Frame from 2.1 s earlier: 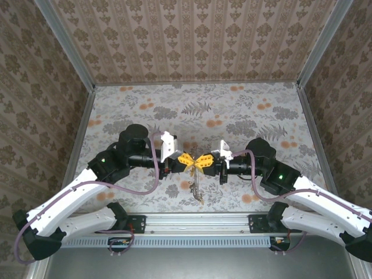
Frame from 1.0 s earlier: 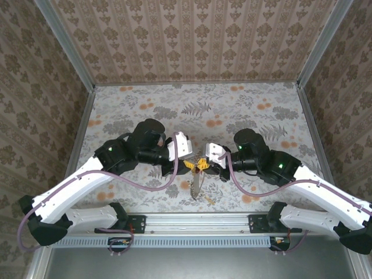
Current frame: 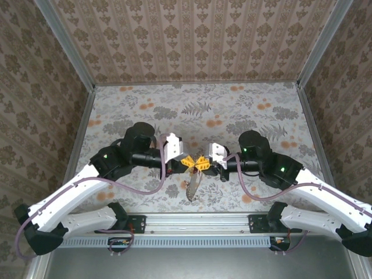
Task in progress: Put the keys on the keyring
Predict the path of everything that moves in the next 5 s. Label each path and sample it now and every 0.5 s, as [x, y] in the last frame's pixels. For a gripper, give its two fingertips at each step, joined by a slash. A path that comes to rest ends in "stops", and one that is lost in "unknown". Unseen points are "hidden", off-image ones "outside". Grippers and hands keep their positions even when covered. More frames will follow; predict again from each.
large metal keyring with tagged keys: [194, 178] [191, 174] [192, 171] [195, 174] [198, 175] [198, 175] [191, 173] [193, 174] [193, 175] stops

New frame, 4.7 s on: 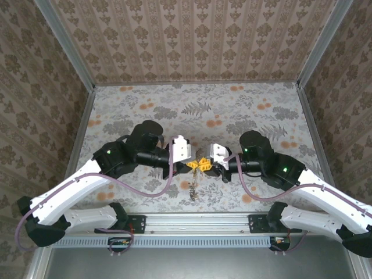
large metal keyring with tagged keys: [194, 176] [196, 176] [199, 174] [201, 171] [200, 174] [197, 172] [200, 174] [194, 173] stops
robot's left gripper: [196, 165]/[196, 165] [196, 164]/[196, 164] [199, 161]/[199, 161] [202, 158]/[202, 160] [202, 162]/[202, 162] [193, 160]/[193, 160] stops
robot's right gripper: [198, 167]/[198, 165] [196, 167]/[197, 163] [201, 163]/[201, 163] [201, 161]/[201, 160] [202, 164]/[202, 163] [202, 165]/[203, 159] [205, 168]/[205, 158] [200, 167]/[201, 159] [200, 165]/[200, 162] [194, 161]/[194, 161] [201, 164]/[201, 155]

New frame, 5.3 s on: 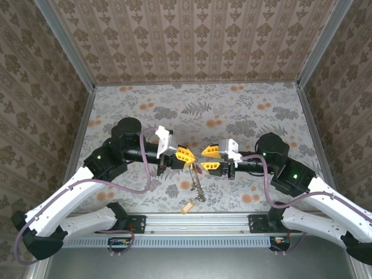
large metal keyring with tagged keys: [195, 176] [192, 177] [196, 172] [196, 158] [192, 156] [187, 158] [188, 162] [191, 167] stops
key with red tag: [198, 169] [197, 167] [196, 164] [196, 154] [196, 152] [197, 153] [201, 155] [208, 158] [211, 159] stops
robot's left gripper: [194, 160]/[194, 160] [194, 160]/[194, 160] [194, 158]/[194, 158] [177, 143]/[182, 152] [149, 137]/[162, 142] [147, 136]/[165, 142] [154, 137]/[171, 144] [138, 130]/[159, 135] [109, 136]/[131, 133] [107, 138]/[128, 136] [107, 136]/[127, 134]
robot's right gripper: [201, 163]/[202, 154] [196, 162]/[197, 155] [196, 159]/[196, 158] [196, 150]/[196, 150] [182, 147]/[182, 147] [194, 141]/[194, 141] [207, 161]/[207, 161] [209, 149]/[228, 140] [249, 136]/[270, 136] [248, 130]/[269, 130] [252, 129]/[272, 130]

